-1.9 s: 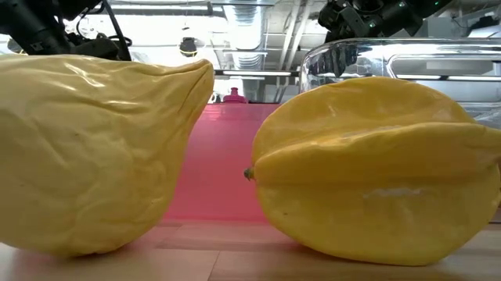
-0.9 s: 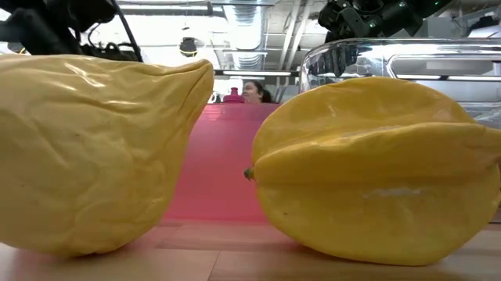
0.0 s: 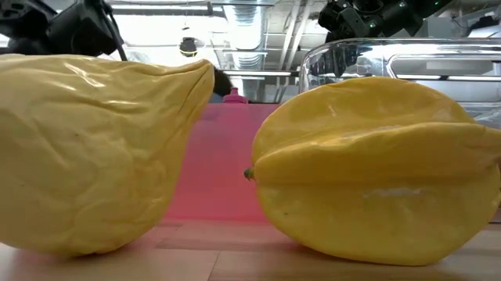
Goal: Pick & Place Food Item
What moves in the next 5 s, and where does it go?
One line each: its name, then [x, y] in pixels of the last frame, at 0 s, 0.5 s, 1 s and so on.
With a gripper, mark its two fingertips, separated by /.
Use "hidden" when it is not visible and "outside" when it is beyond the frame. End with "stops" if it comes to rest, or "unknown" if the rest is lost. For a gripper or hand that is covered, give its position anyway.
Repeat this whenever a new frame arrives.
metal can: hidden hidden hidden hidden hidden [163, 80] [205, 92] [219, 110] [229, 125] [229, 126] hidden
robot's left gripper: [131, 163]/[146, 162] [132, 176]/[148, 176] [136, 177]/[145, 177] [141, 155]/[144, 154] [161, 101]/[162, 97] [172, 79]/[172, 73] [210, 80]/[208, 80] [248, 109]/[245, 117] [248, 122]/[244, 132] [248, 121]/[244, 132] [243, 130]/[235, 145]
robot's right gripper: [302, 72]/[301, 73] [301, 72]/[301, 72] [301, 72]/[301, 72] [301, 72]/[301, 72] [300, 70]/[300, 70] [299, 68]/[299, 68] [297, 65]/[297, 66] stops

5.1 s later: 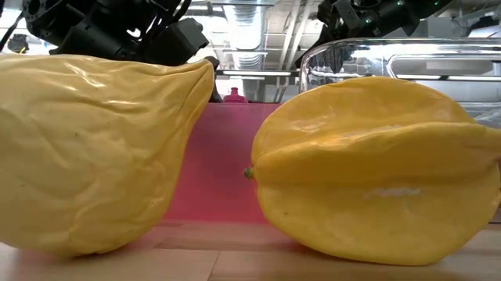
robot's left gripper: [243, 130]/[235, 146] [244, 131]/[233, 149] [236, 136]/[213, 164] [230, 40]/[227, 30] [204, 44]/[208, 31] [168, 72]/[171, 61] [126, 105]/[121, 98] [111, 111]/[102, 102] [116, 115]/[105, 106] [151, 81]/[130, 56] [114, 125]/[78, 114]
robot's right gripper: [296, 63]/[296, 64] [297, 65]/[297, 65] [301, 72]/[301, 72] [302, 73]/[301, 74] [308, 82]/[308, 83] [313, 87]/[313, 88] [313, 87]/[313, 88] [313, 87]/[313, 88] [312, 87]/[312, 87] [312, 87]/[312, 87] [315, 90]/[315, 91]

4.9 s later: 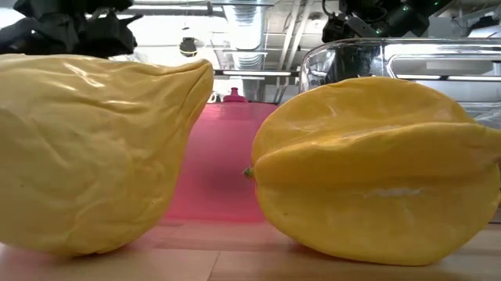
yellow wrinkled pear: [92, 153] [88, 151] [28, 137] stops
robot's left gripper: [117, 127]/[83, 118] [122, 100]/[93, 79] [16, 144]/outside [3, 147]/outside outside outside [40, 165]/outside [136, 110]/[127, 109] [212, 22]/[214, 12] [259, 13]/[265, 1] [264, 6]/outside
robot's right gripper: [315, 90]/[315, 90] [316, 91]/[316, 91] [313, 88]/[313, 88] [314, 89]/[314, 89] [314, 89]/[314, 89] [314, 89]/[314, 89] [314, 89]/[314, 89] [316, 85]/[316, 85] [320, 62]/[320, 63] [329, 11]/[329, 12] [302, 6]/[302, 7]

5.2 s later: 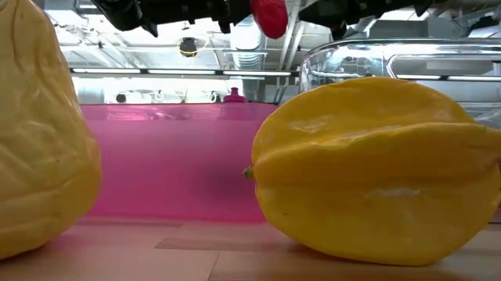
red oblong food item: [268, 9] [288, 27] [307, 66] [315, 113] hidden hidden hidden hidden hidden hidden hidden
robot's left gripper: outside [290, 17]/outside [311, 65]/[310, 48] [312, 67]/[310, 43] [267, 30]/[261, 4] [247, 22]/[242, 9] [195, 49]/[194, 39] [172, 15]/[170, 4] [192, 24]/[191, 18] [190, 21]/[189, 14] [191, 19]/[190, 12]
robot's right gripper: [300, 14]/[300, 15] [306, 16]/[306, 16] [306, 16]/[306, 17] [307, 17]/[306, 17] [310, 27]/[310, 27] [314, 35]/[313, 36] [320, 47]/[320, 48] [325, 55]/[324, 55] [337, 68]/[337, 69] [348, 39]/[348, 39] outside

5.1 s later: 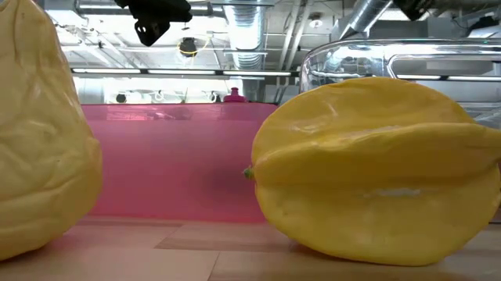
green bottle: hidden hidden hidden hidden hidden hidden hidden hidden [470, 12] [386, 24] [310, 64]
robot's right gripper: outside outside outside outside outside outside outside outside outside outside [315, 9]/[315, 11]

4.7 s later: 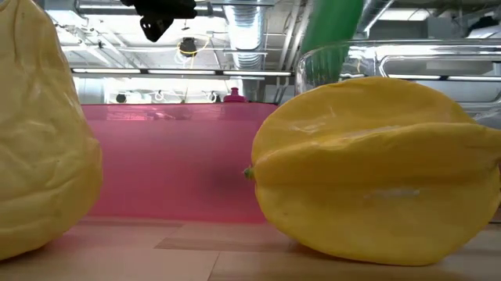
green bottle: [330, 33] [296, 85] [279, 124] [277, 135] stops
robot's right gripper: outside [300, 33]/[300, 34] [280, 77]/[280, 78] [274, 89]/[275, 90] [273, 62]/[277, 69] [286, 23]/[287, 29] [325, 10]/[325, 10] [341, 21]/[341, 21] [353, 29]/[353, 29] [353, 53]/[353, 53] [357, 85]/[357, 85]

